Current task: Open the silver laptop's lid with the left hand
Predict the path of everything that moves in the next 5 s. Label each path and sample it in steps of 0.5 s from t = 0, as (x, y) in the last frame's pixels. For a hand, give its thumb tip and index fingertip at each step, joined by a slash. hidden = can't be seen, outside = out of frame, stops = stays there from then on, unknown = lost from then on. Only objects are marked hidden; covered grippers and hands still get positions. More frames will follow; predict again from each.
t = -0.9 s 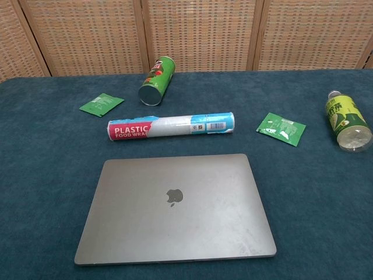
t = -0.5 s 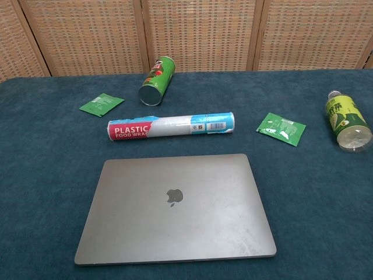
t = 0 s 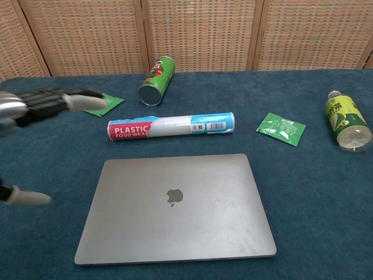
silver laptop: (175, 209) (175, 209) (175, 209) (175, 209) (175, 209) (175, 209) (175, 209) (181, 201) (182, 184) (184, 170) (185, 164)
plastic food wrap roll: (171, 127) (171, 127) (171, 127) (171, 127) (171, 127) (171, 127) (171, 127) (171, 127) (171, 125) (170, 122) (170, 118)
left robot hand: (50, 199)/(106, 104) (140, 256)/(214, 173) (153, 268)/(224, 194) (172, 271)/(238, 200) (175, 272)/(242, 203) (173, 268)/(239, 202) (176, 267)/(239, 203) (188, 247)/(238, 203) (187, 206)/(236, 162) (189, 171)/(234, 128) (188, 151)/(230, 107)

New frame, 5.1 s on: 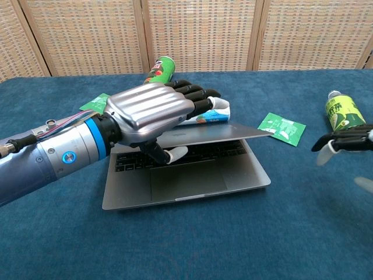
silver laptop: (185, 163) (184, 164) (183, 164) (181, 162) (178, 148) (176, 137) (176, 127) (176, 125) stops
left robot hand: (186, 149)/(228, 105) (184, 149)/(225, 104) (179, 146)/(219, 100) (169, 134)/(206, 88) (150, 108)/(181, 64) (135, 90)/(161, 48) (120, 72)/(142, 33) (122, 68)/(142, 30) (120, 65)/(138, 28) (105, 42)/(123, 13) (85, 14)/(104, 0)
right robot hand: (356, 180)/(319, 164) (311, 187)/(277, 173) (287, 204)/(255, 190) (284, 205)/(254, 195) (279, 205)/(255, 199) (277, 205)/(256, 202) (276, 206)/(258, 204) (275, 206)/(257, 204) (274, 206)/(256, 205) (277, 177)/(257, 174) (282, 133)/(259, 127)

